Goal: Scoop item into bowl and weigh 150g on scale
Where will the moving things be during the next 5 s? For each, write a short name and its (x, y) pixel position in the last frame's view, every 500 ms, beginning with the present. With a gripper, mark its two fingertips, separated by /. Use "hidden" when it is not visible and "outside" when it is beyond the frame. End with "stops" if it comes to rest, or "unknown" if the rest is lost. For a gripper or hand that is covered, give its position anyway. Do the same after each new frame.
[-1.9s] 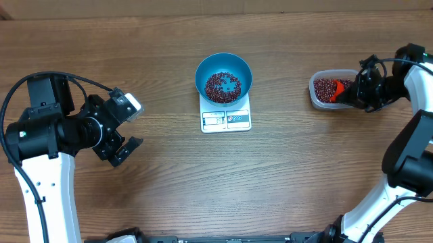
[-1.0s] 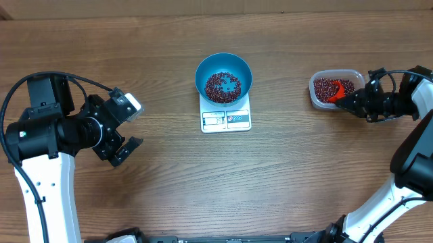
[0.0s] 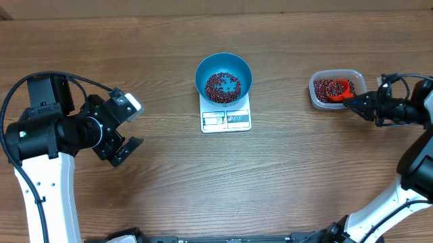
orange measuring scoop: (340, 92) (345, 92) (343, 90) (344, 88) (343, 84) (324, 79) (293, 77) (264, 80) (239, 82) (237, 77) (239, 76)
robot's right gripper: (344, 105)/(344, 105) (350, 105)/(350, 105) (348, 104)/(348, 104) (348, 102)/(348, 102) (348, 99)/(348, 99) (328, 94)/(328, 94) (300, 92)/(300, 92) (275, 96)/(275, 96) (250, 99)/(250, 99) (248, 93)/(248, 93) (251, 91)/(251, 91)

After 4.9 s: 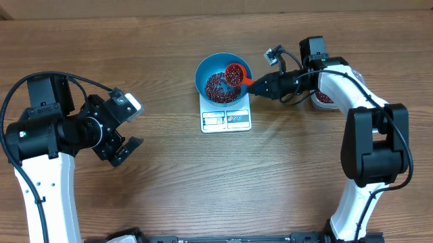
orange measuring scoop: (238, 76) (240, 73) (234, 76) (239, 71) (241, 65) (237, 70) (258, 55) (279, 39) (347, 65) hidden hidden
robot's right gripper: (250, 91)/(250, 91) (251, 89)/(251, 89) (246, 93)/(246, 93) (252, 90)/(252, 90) (253, 84)/(253, 84) (251, 89)/(251, 89) (245, 89)/(245, 89) (293, 67)/(293, 67) (351, 91)/(351, 91) (346, 108)/(346, 108) (349, 106)/(349, 106)

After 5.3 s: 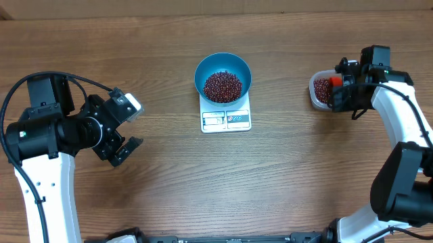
orange measuring scoop: (336, 83) (329, 92) (339, 88) (340, 84) (310, 76) (271, 73) (243, 77) (235, 67) (239, 47) (348, 63) (356, 69)
robot's right gripper: (336, 107)/(336, 107) (329, 110)/(329, 110) (339, 101)/(339, 101) (343, 102)/(343, 102) (322, 91)/(322, 91) (276, 86)/(276, 86) (252, 95)/(252, 95) (250, 85)/(250, 85) (256, 73)/(256, 73) (343, 90)/(343, 90) (347, 93)/(347, 93)

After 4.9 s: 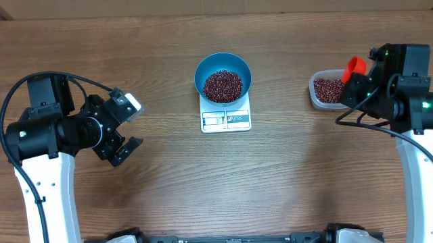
orange measuring scoop: (355, 71) (357, 62) (352, 69) (355, 72) (357, 73) hidden hidden hidden (332, 88) (338, 90) (342, 92)
robot's right gripper: (347, 95)/(347, 95) (348, 85)/(348, 85) (339, 92)/(339, 92) (349, 97)/(349, 97) (359, 97)/(359, 97) (351, 96)/(351, 96) (350, 93)/(350, 93) (337, 99)/(337, 99) (330, 101)/(330, 101) (342, 99)/(342, 99) (348, 104)/(348, 104)

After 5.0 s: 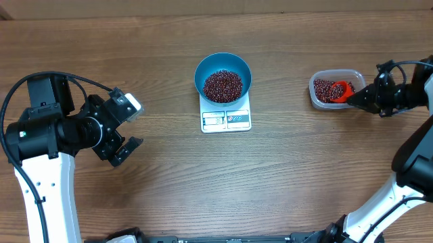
orange measuring scoop: (342, 92) (344, 88) (327, 77) (282, 73) (251, 81) (232, 87) (235, 83) (236, 79) (234, 74) (237, 67) (247, 57)
robot's right gripper: (348, 104)/(348, 104) (350, 100)/(350, 100) (336, 90)/(336, 90) (292, 86)/(292, 86) (263, 93)/(263, 93) (246, 100)/(246, 100) (248, 96)/(248, 96) (250, 89)/(250, 89) (250, 90)/(250, 90) (244, 79)/(244, 79) (257, 67)/(257, 67)

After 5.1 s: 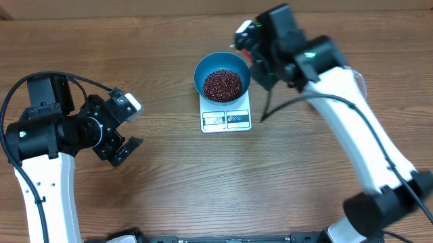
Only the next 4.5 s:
orange measuring scoop: (249, 55) (357, 55) hidden hidden (330, 92) (335, 93) (347, 93) (352, 82) (328, 67) (273, 55)
robot's right gripper: (268, 67)/(268, 67) (361, 85)/(361, 85) (352, 95)/(352, 95) (350, 104)/(350, 104) (334, 105)/(334, 105) (341, 101)/(341, 101) (356, 106)/(356, 106) (361, 100)/(361, 100) (340, 80)/(340, 80) (284, 72)/(284, 72)

